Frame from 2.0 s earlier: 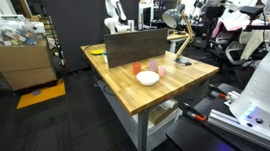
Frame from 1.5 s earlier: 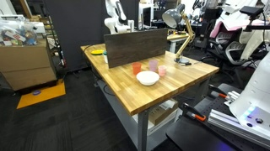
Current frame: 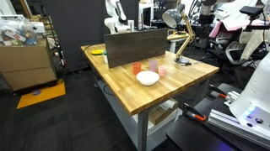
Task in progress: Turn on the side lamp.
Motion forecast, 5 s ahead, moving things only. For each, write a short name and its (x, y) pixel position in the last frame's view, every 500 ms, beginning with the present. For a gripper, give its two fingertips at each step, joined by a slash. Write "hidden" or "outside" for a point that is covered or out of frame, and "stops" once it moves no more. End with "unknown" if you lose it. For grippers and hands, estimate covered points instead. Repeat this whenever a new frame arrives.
gripper: (203, 39)/(198, 42) (203, 39)/(198, 42) (213, 36)/(207, 40) (212, 37)/(207, 40) (209, 38)/(203, 41) (205, 41)/(200, 43) (205, 40)/(199, 43) (202, 43)/(197, 45) (197, 49)/(194, 50) (194, 53)/(194, 53) (192, 55)/(192, 55)

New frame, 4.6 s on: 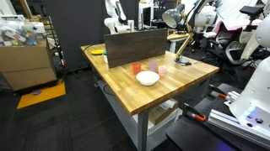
gripper: (194, 53)/(194, 53) (191, 56)/(191, 56) (190, 59)/(190, 59) (189, 61)/(189, 61) (190, 61)/(190, 61) (190, 62)/(190, 62) (189, 63)/(189, 63) (189, 63)/(189, 63) (188, 63)/(188, 63) (187, 62)/(187, 62) (191, 54)/(191, 54)

